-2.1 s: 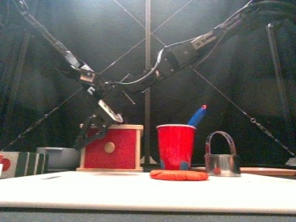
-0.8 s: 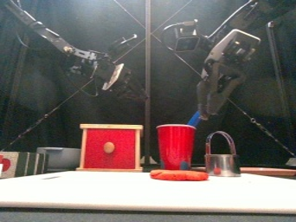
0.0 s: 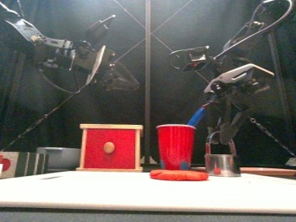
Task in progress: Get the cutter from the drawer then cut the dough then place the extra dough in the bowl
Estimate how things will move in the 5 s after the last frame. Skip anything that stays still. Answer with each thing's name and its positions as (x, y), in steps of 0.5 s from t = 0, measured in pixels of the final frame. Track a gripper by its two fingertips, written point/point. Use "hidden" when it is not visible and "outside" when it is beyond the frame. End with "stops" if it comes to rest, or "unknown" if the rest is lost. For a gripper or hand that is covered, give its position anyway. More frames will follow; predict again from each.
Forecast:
round metal cutter with handle: (222, 158) (215, 149) (194, 140) (183, 142) (177, 147) (177, 149) stops
robot's left gripper: (128, 84)/(134, 80) (120, 94)/(126, 89) (119, 92)/(124, 87) (119, 93)/(124, 88) (119, 98)/(123, 94) (119, 98)/(123, 93) (119, 96)/(124, 91) (121, 91)/(127, 80) (143, 99)/(150, 87) (146, 113)/(154, 104) (147, 124)/(155, 118)
robot's right gripper: (225, 131)/(210, 133) (212, 125)/(209, 126) (191, 106)/(189, 108) (181, 114)/(179, 115) (177, 117)/(175, 118) (178, 119)/(176, 120) (181, 117)/(171, 123) (177, 73)/(168, 85) (199, 84)/(186, 94) (199, 109)/(185, 115) (197, 119)/(183, 124)

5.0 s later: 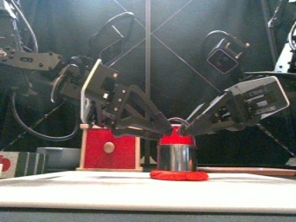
round metal cutter with handle: (177, 151) (177, 151) (177, 151) (175, 154) stops
robot's left gripper: (147, 124)/(155, 118) (147, 130)/(156, 125) (148, 132)/(155, 129) (144, 147)/(149, 145) (141, 158)/(146, 157) (136, 171)/(143, 169) (138, 168)/(145, 166) (148, 146)/(153, 142) (157, 123)/(164, 115) (141, 112)/(144, 103) (130, 142)/(131, 140)
robot's right gripper: (197, 119)/(182, 124) (199, 121)/(184, 126) (195, 124)/(187, 127) (193, 141)/(188, 142) (204, 163)/(199, 164) (203, 165)/(199, 165) (201, 162)/(197, 162) (201, 155)/(194, 156) (200, 154)/(189, 156) (196, 146)/(185, 149) (191, 133)/(179, 136)

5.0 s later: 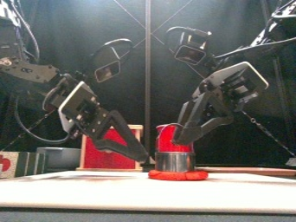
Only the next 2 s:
robot's left gripper: (130, 144)/(131, 141) (135, 150)/(136, 149) (136, 150)/(139, 149) (137, 152)/(138, 151) (135, 165)/(136, 166)
robot's right gripper: (190, 132)/(179, 135) (183, 127)/(173, 130) (184, 127)/(173, 131) (182, 128)/(172, 131) (184, 136)/(173, 138)

